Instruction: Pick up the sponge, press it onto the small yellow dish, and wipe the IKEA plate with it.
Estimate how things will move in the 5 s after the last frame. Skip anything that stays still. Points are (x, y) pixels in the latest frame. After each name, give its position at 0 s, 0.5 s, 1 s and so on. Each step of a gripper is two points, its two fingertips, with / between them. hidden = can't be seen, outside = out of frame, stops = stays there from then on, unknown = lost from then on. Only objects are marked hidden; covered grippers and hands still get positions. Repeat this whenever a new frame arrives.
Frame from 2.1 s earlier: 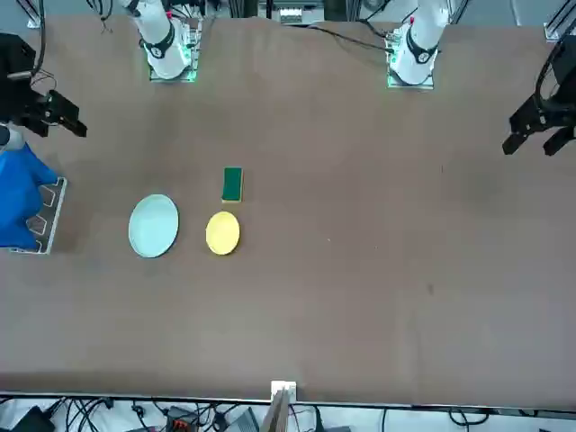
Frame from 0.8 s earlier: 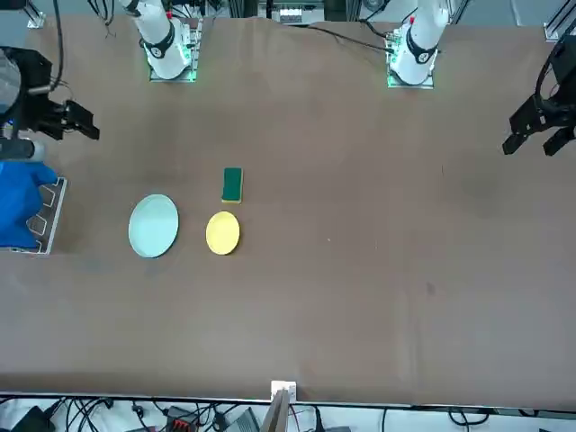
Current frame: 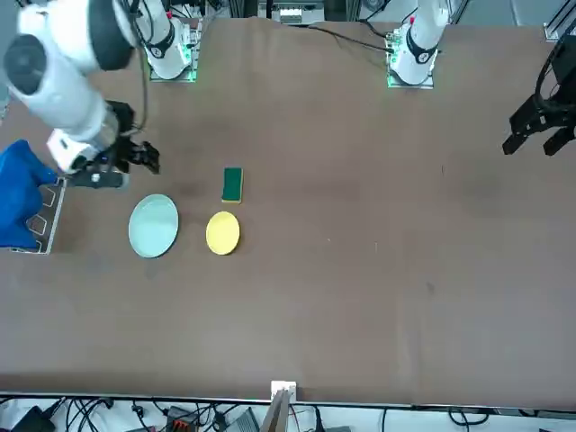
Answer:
left gripper: (157, 172)/(125, 171) (193, 179)/(167, 176) (214, 186)/(190, 181) (224, 188)/(200, 182) (233, 190)/(210, 183) (245, 190)/(222, 183) (246, 191)/(222, 185) (246, 190)/(222, 185) (246, 187)/(222, 184) stops

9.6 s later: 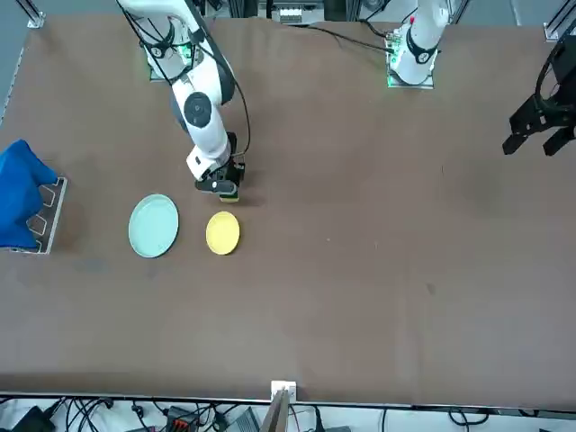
green and yellow sponge: (230, 185) (229, 188) (222, 197) (212, 206) (211, 212) (212, 215) (216, 222) (220, 225) (220, 218) stops
left gripper: (240, 184)/(221, 183) (240, 186)/(220, 185) (232, 193)/(212, 193) (222, 203)/(202, 202) (220, 209)/(201, 208) (222, 213)/(202, 212) (226, 220)/(206, 220) (229, 223)/(210, 222) (229, 216)/(210, 215) stops

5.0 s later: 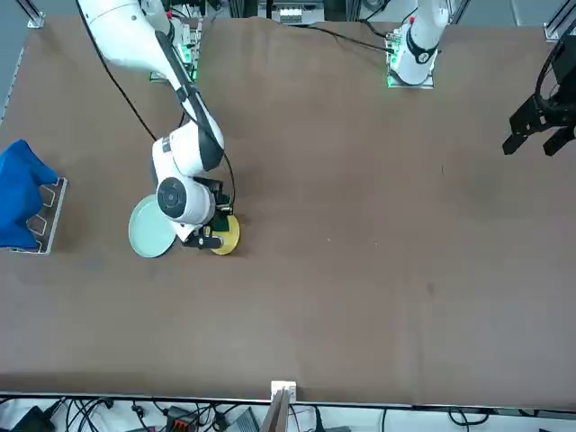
green and yellow sponge: (220, 219) (221, 223) (222, 225) (222, 227) (223, 229) (223, 229) (223, 229) (223, 230) (223, 230) (220, 231) (216, 233)
left gripper: (229, 217)/(210, 216) (231, 221)/(211, 220) (232, 223)/(212, 222) (232, 225)/(212, 224) (232, 226)/(213, 225) (233, 227)/(213, 226) (233, 227)/(213, 226) (233, 228)/(213, 227) (233, 228)/(213, 227) (230, 228)/(210, 228) (227, 229)/(206, 228)

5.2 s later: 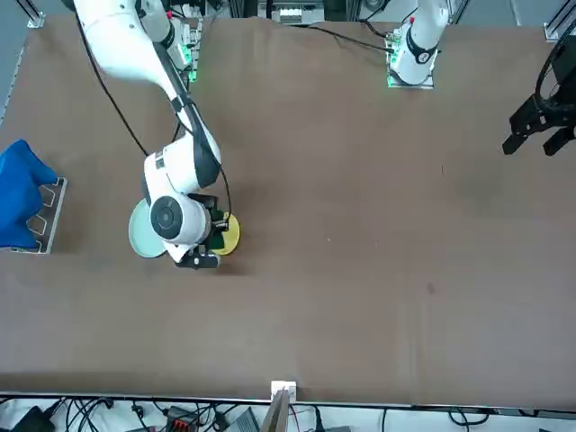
green and yellow sponge: (214, 233) (197, 235) (180, 236) (168, 234) (164, 229) (158, 224) (152, 219) (152, 220) (153, 220) (148, 219) (140, 222)
left gripper: (225, 229)/(204, 229) (208, 231)/(186, 231) (191, 231)/(169, 231) (178, 230)/(157, 230) (174, 225)/(154, 225) (168, 221)/(148, 221) (161, 216)/(142, 216) (161, 218)/(142, 218) (162, 217)/(143, 217) (157, 217)/(138, 217) (149, 220)/(131, 220)

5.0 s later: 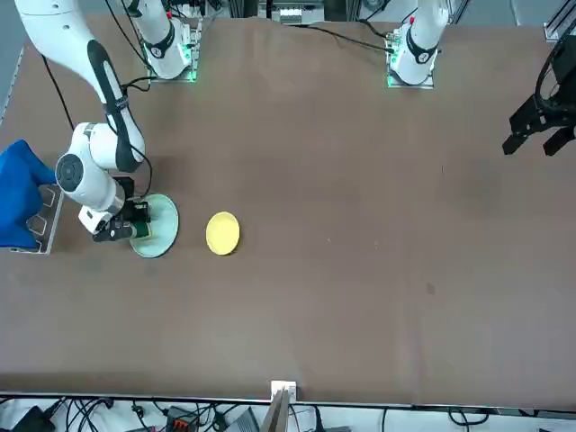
green and yellow sponge: (140, 222) (145, 232) (155, 236) (161, 234) (163, 231) (161, 224) (153, 220) (149, 225) (154, 232) (162, 232) (161, 230)
left gripper: (149, 220)/(131, 220) (154, 229)/(136, 231) (164, 232)/(145, 234) (170, 231)/(151, 233) (172, 227)/(153, 229) (170, 221)/(151, 223) (162, 218)/(143, 219) (158, 221)/(139, 223) (163, 229)/(144, 230) (171, 229)/(152, 230) (170, 227)/(151, 229)

